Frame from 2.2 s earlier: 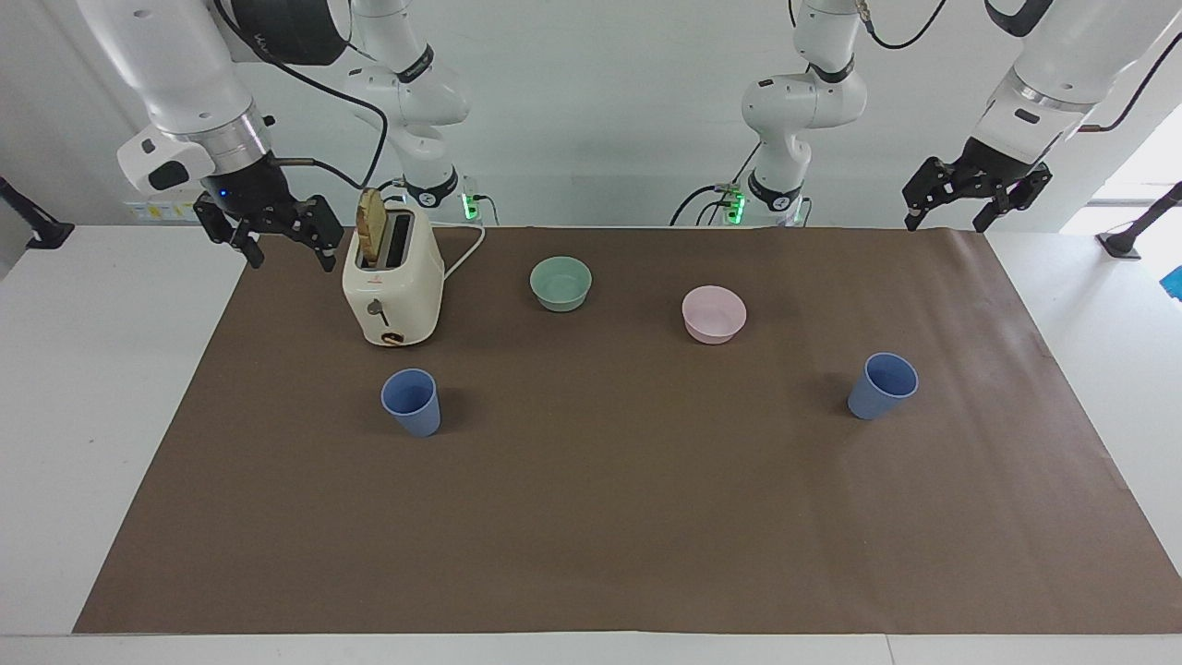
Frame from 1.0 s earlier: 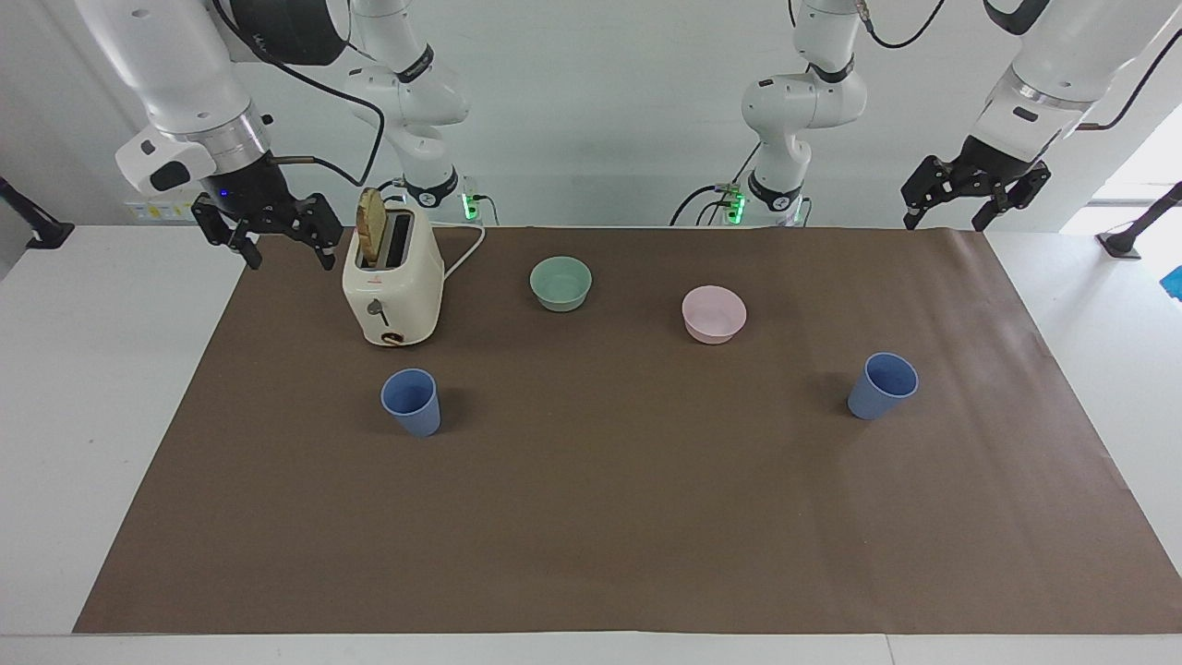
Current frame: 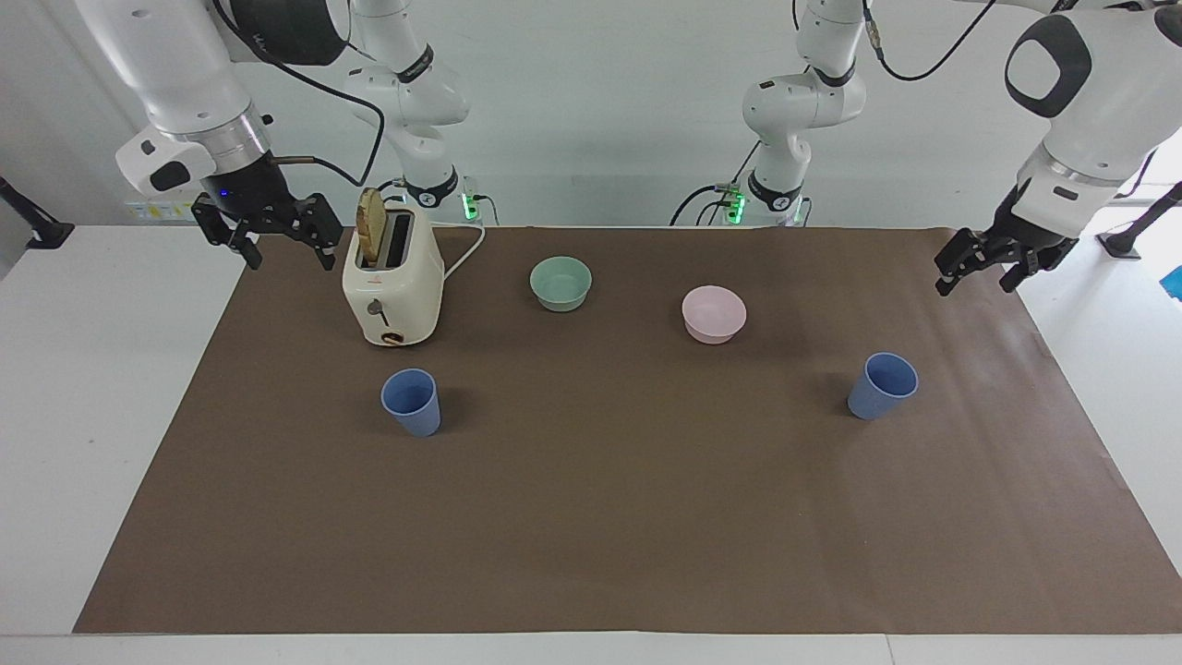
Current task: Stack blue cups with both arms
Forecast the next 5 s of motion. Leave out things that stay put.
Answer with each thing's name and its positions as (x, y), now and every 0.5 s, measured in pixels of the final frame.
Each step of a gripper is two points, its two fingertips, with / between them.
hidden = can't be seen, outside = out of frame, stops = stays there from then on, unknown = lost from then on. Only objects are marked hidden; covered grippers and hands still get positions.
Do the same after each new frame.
blue cup: (883, 384) (883, 384) (883, 384) (883, 384) (884, 385) (887, 388) (861, 380) (750, 374) (653, 373) (643, 384) (643, 383)
robot's left gripper: (946, 291)/(1006, 287) (936, 349)/(990, 343) (906, 369)/(954, 361) (894, 377)/(940, 367) (902, 380)/(926, 374) (919, 382)/(921, 381) (890, 371)/(892, 371) (768, 356)/(770, 355) (670, 363)/(672, 362) (663, 377)/(665, 377) (660, 377)/(663, 376)

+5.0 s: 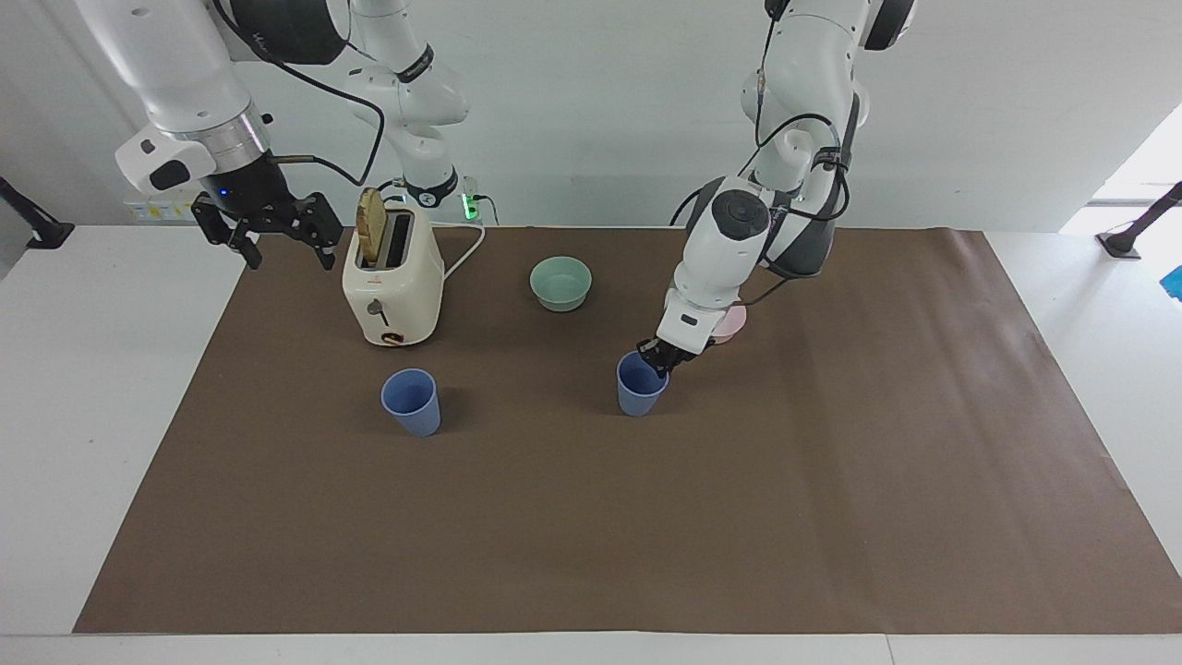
robot's left gripper: (661, 377)/(663, 376) (657, 381)/(681, 375) (713, 378)/(763, 367) (809, 344)/(865, 340) (857, 294)/(918, 297) (868, 252)/(932, 255) (879, 240)/(943, 242) (884, 231)/(948, 232) stops
robot's right gripper: (259, 264)/(327, 265) (259, 264)/(327, 265) (259, 264)/(327, 265) (263, 288)/(330, 289) (289, 328)/(352, 328) (321, 372)/(380, 369) (338, 389)/(395, 385) (352, 404)/(408, 397) (371, 407)/(399, 402) (385, 406)/(388, 406) (390, 405)/(393, 405)

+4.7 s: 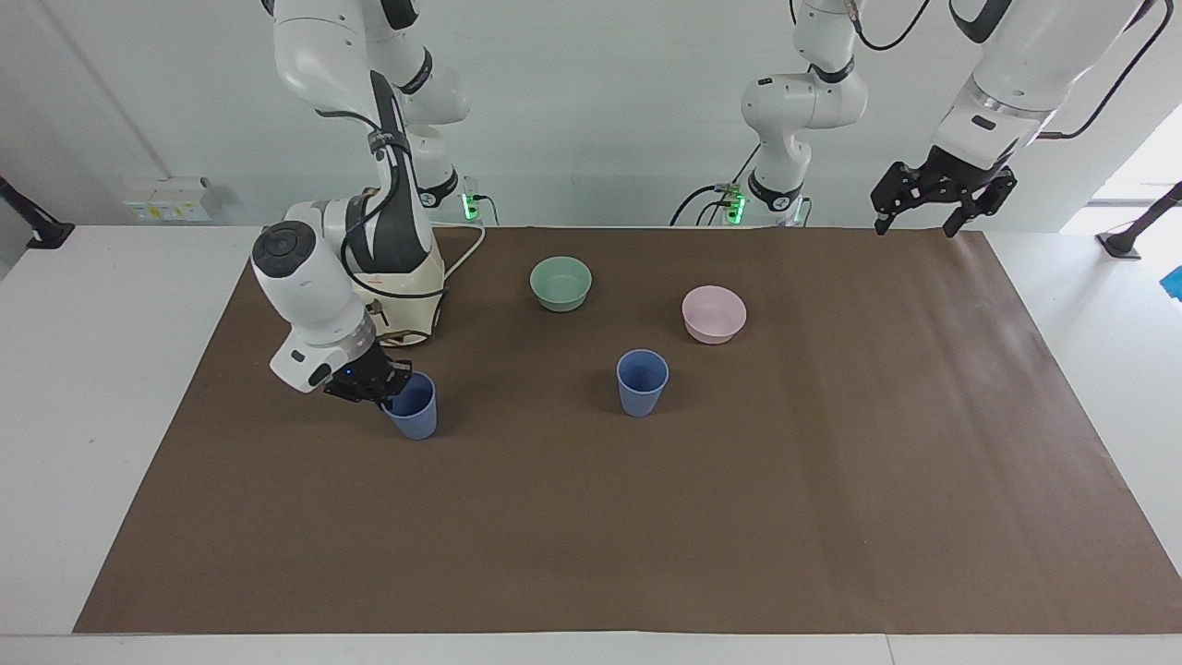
blue cup: (410, 405) (426, 395) (488, 364) (570, 341) (619, 331) (651, 331) (648, 343) (645, 347) (643, 352) (646, 375) (644, 375)
robot's right gripper: (384, 406)/(387, 406) (392, 396)/(395, 396) (457, 365)/(461, 365) (543, 337)/(546, 337) (601, 317)/(604, 316) (623, 335)/(626, 334) (619, 341)/(622, 341) (617, 346)/(620, 345) (615, 349)/(618, 349) (608, 357)/(625, 354) (585, 356)/(641, 348)

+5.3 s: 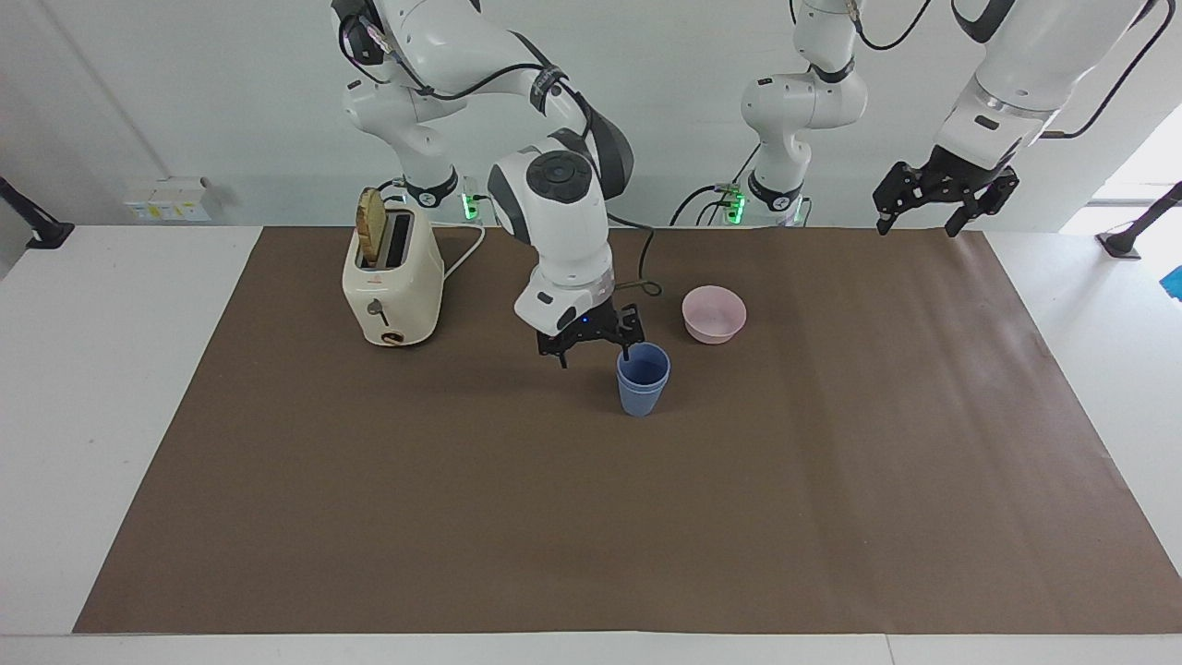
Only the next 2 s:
robot's right gripper: (565, 364)/(621, 357) (447, 345)/(509, 342) (327, 312)/(391, 315) (253, 288)/(319, 295) (237, 277)/(303, 286)

